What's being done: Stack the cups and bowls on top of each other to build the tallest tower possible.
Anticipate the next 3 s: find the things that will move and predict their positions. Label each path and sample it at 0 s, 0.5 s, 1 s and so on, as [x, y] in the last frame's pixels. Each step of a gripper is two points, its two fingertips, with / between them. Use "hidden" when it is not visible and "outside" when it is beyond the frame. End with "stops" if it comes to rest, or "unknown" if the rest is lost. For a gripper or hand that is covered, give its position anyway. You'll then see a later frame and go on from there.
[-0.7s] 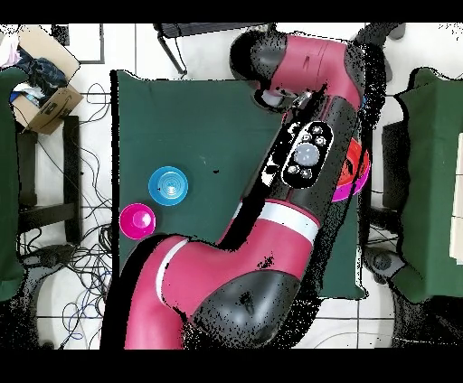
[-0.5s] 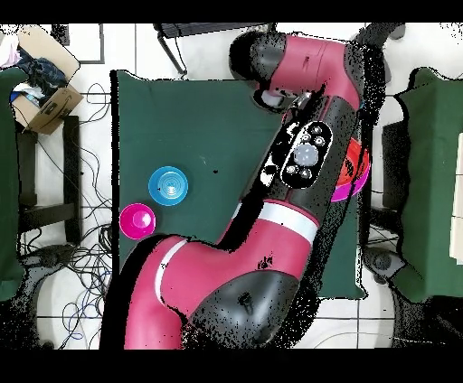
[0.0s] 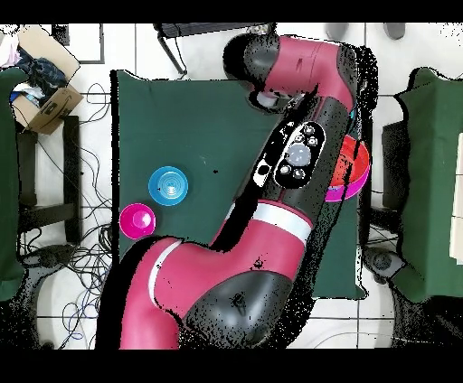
gripper: [297, 104]/[297, 104] [294, 103]/[294, 103] [296, 105]/[296, 105] [296, 106]/[298, 106] [289, 105]/[303, 111] stops

